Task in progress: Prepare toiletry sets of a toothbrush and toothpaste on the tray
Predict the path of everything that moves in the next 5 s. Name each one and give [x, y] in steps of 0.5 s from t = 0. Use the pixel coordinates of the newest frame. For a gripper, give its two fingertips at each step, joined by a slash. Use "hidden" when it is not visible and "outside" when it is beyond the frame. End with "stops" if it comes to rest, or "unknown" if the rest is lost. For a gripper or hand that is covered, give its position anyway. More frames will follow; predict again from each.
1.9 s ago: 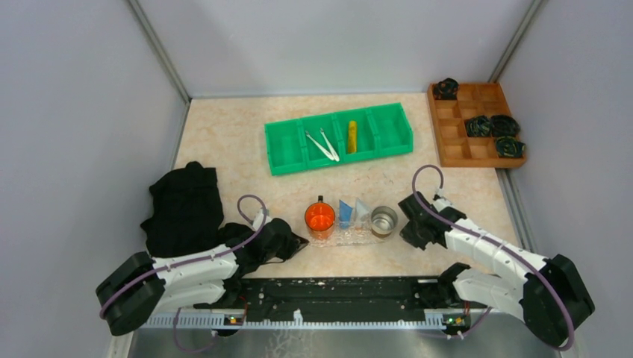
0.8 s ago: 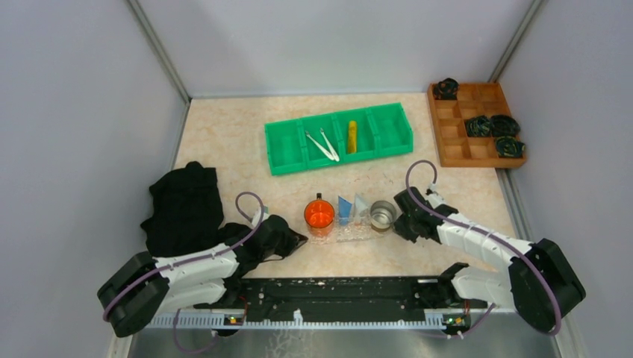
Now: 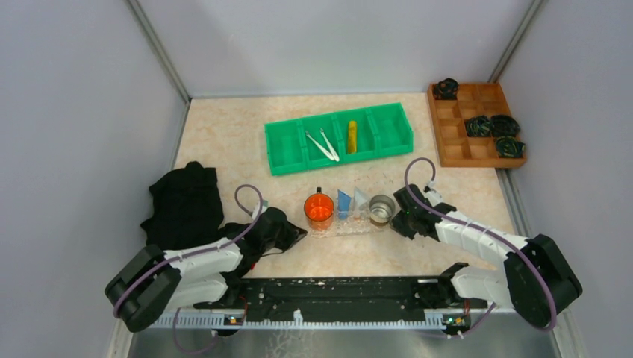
left gripper: [306, 230]/[308, 233] [295, 224]/[303, 230] [275, 188]/[292, 204] [265, 134]/[287, 160] [274, 126]/[293, 153] [275, 124]/[293, 151] [273, 124]/[292, 151] [272, 130]/[291, 156] [267, 131]/[289, 157] [261, 116]/[283, 143] [258, 102]/[276, 130]
right gripper: [392, 221]/[391, 225] [398, 216]/[392, 224] [401, 188]/[391, 202] [396, 138]/[388, 158] [401, 112]/[397, 130] [412, 107]/[407, 122] [406, 114]/[402, 127] [405, 120]/[401, 133] [408, 129]/[404, 142] [407, 138]/[405, 149] [404, 139]/[402, 151]

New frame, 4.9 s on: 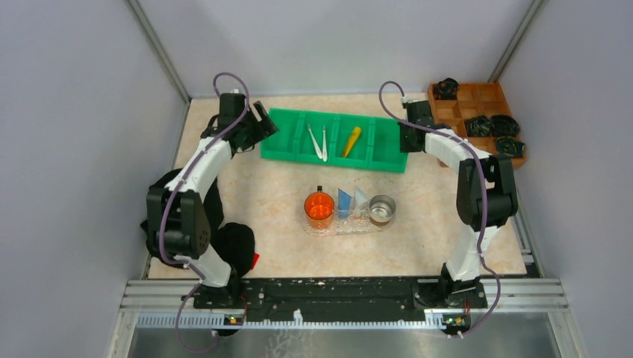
left gripper: [258, 102]/[277, 130] [257, 107]/[269, 131] [260, 124]/[269, 144] [263, 142]/[270, 156] [267, 148]/[273, 162] [272, 140]/[279, 159] [274, 118]/[282, 146] [293, 102]/[302, 136] [320, 105]/[326, 137] [325, 117]/[329, 145] [325, 119]/[331, 147]
right gripper: [404, 139]/[402, 151] [404, 139]/[402, 151] [403, 140]/[402, 152] [403, 140]/[402, 152] [403, 140]/[402, 152] [402, 137]/[402, 152] [404, 125]/[403, 146] [408, 118]/[407, 142] [408, 123]/[406, 147] [407, 128]/[405, 152] [407, 128]/[405, 153]

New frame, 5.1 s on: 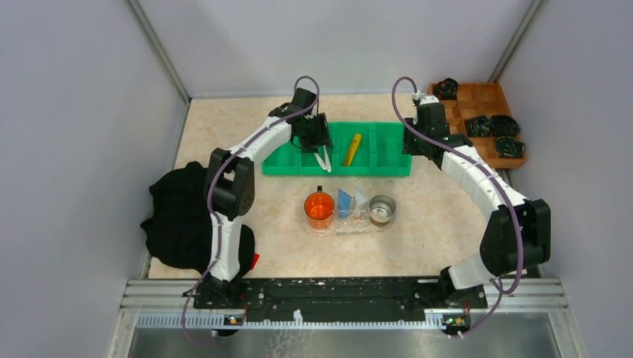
white toothbrush: [326, 156] [326, 156] [326, 156] [324, 156] [322, 155] [322, 141] [356, 146] [385, 158] [397, 164] [394, 164] [363, 160]
left gripper: [324, 121]/[330, 147] [319, 122]/[325, 147] [321, 128]/[325, 149] [321, 137]/[325, 151] [321, 143]/[324, 150] [323, 127]/[326, 134] [363, 135]/[365, 140] [392, 148]/[394, 153] [404, 156]/[406, 161] [402, 157]/[403, 161] [369, 148]/[370, 153]
right gripper: [407, 129]/[405, 153] [407, 129]/[405, 153] [404, 129]/[402, 154] [404, 130]/[402, 154] [403, 130]/[401, 154] [403, 131]/[401, 155] [418, 129]/[412, 153] [435, 127]/[430, 151] [439, 129]/[434, 152] [433, 131]/[430, 152] [425, 137]/[428, 156]

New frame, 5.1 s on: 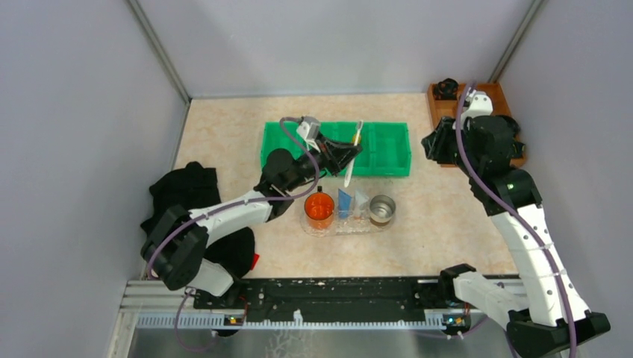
white toothbrush: [352, 158] [330, 167] [318, 186] [316, 188] [321, 192] [316, 197] stops
left gripper: [357, 145]/[358, 150] [332, 156]/[333, 162] [320, 176]/[321, 182] [318, 179]/[319, 184] [318, 185]/[319, 192] [307, 178]/[320, 185] [295, 183]/[310, 188] [285, 188]/[302, 193] [278, 191]/[298, 195] stops
right gripper: [423, 139]/[428, 157] [422, 145]/[429, 163] [419, 150]/[427, 167] [417, 152]/[426, 169] [418, 152]/[426, 169] [405, 146]/[414, 159] [354, 116]/[353, 133] [322, 111]/[319, 130] [310, 126]/[311, 145] [308, 139]/[311, 155] [309, 148]/[313, 155]

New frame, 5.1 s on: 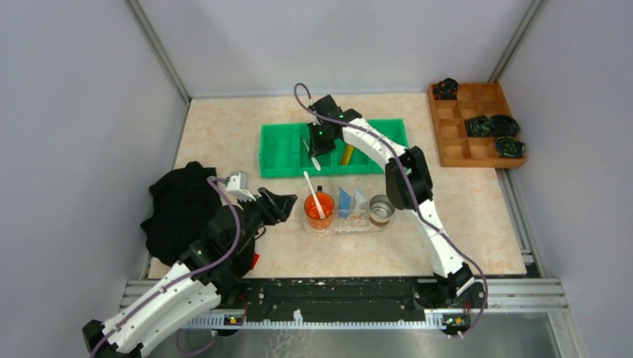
white toothbrush: [313, 156] [315, 148] [347, 125] [385, 147] [393, 172] [386, 174] [382, 173] [382, 179] [381, 181] stops
right gripper: [310, 150]/[314, 155] [312, 143]/[316, 147] [344, 123]/[347, 128] [382, 146]/[385, 153] [390, 173]/[393, 178] [383, 176]/[387, 181] [379, 175]/[383, 180] [378, 181]/[383, 185] [377, 184]/[382, 187] [378, 187]/[383, 190] [377, 189]/[382, 192]

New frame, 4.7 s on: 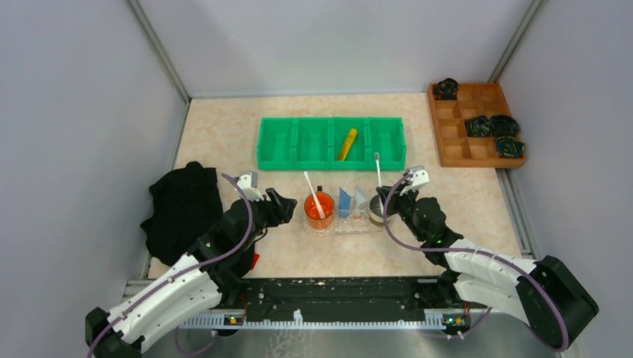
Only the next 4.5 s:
yellow toothpaste tube: [348, 144] [348, 144] [348, 144] [348, 144] [348, 144] [348, 144] hidden [344, 121] [349, 107] [359, 134]
left gripper: [278, 194]/[297, 202] [278, 194]/[297, 202] [278, 194]/[297, 202] [282, 191]/[300, 202] [293, 184]/[310, 202] [301, 183]/[318, 206] [302, 185]/[320, 208] [303, 185]/[320, 209] [303, 186]/[320, 210] [303, 175]/[322, 196]
right gripper: [377, 188]/[382, 191] [378, 190]/[383, 193] [375, 193]/[389, 190] [372, 172]/[389, 171] [348, 144]/[366, 146] [341, 135]/[357, 138] [347, 150]/[357, 151] [347, 144]/[353, 145] [351, 123]/[356, 125] [366, 155]/[372, 157]

